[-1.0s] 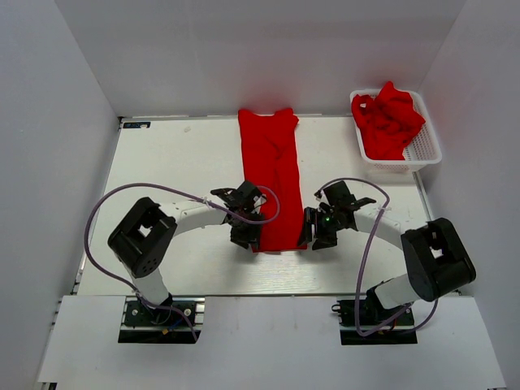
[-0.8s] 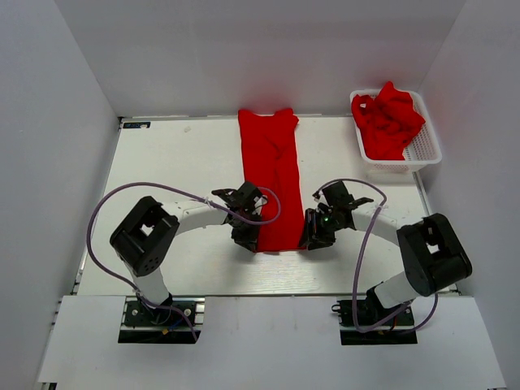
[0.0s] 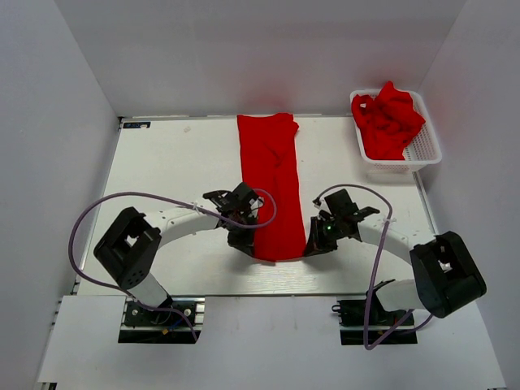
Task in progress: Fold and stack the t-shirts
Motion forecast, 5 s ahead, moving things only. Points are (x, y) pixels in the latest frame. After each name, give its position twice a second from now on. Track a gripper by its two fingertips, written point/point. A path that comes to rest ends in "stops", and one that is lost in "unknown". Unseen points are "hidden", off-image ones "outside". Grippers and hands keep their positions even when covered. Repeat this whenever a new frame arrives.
red t-shirt: (273, 187) (271, 172) (271, 163) (270, 161) (269, 160) (269, 159) (269, 159) (269, 159) (269, 159) (270, 164) (271, 180)
robot's left gripper: (253, 254)/(253, 254) (252, 212)/(252, 212) (252, 174)/(252, 174) (246, 165)/(246, 165) (247, 164)/(247, 164) (230, 158)/(253, 156) (226, 195)/(249, 194) (235, 203)/(255, 203) (246, 202)/(254, 202) (249, 208)/(249, 208) (249, 219)/(249, 219)
robot's right gripper: (304, 254)/(304, 254) (293, 206)/(293, 206) (293, 174)/(293, 174) (293, 162)/(293, 162) (293, 161)/(293, 161) (284, 153)/(302, 157) (291, 191)/(309, 194) (287, 197)/(304, 201) (290, 201)/(295, 202) (295, 208)/(295, 208) (302, 216)/(302, 216)

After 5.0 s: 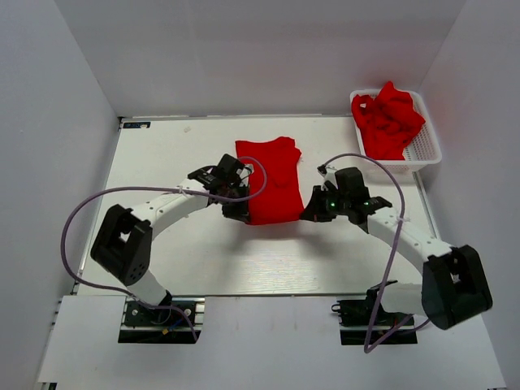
red t-shirt: (271, 180) (270, 169) (268, 170) (266, 162) (266, 160) (265, 160) (264, 159) (247, 157) (212, 152) (158, 143) (143, 143)
robot's left gripper: (249, 220)/(249, 220) (252, 175)/(252, 175) (244, 157)/(244, 157) (245, 144)/(245, 144) (233, 137)/(253, 131) (226, 137)/(247, 134) (235, 159)/(248, 160) (239, 159)/(242, 159) (185, 143)/(189, 144) (131, 131)/(135, 132) (111, 128)/(134, 132)
robot's right gripper: (301, 216)/(301, 216) (301, 180)/(301, 180) (296, 155)/(296, 155) (295, 142)/(295, 142) (286, 136)/(296, 140) (286, 133)/(303, 137) (296, 153)/(315, 156) (308, 164)/(329, 166) (317, 164)/(339, 167) (316, 150)/(339, 153) (312, 152)/(334, 155)

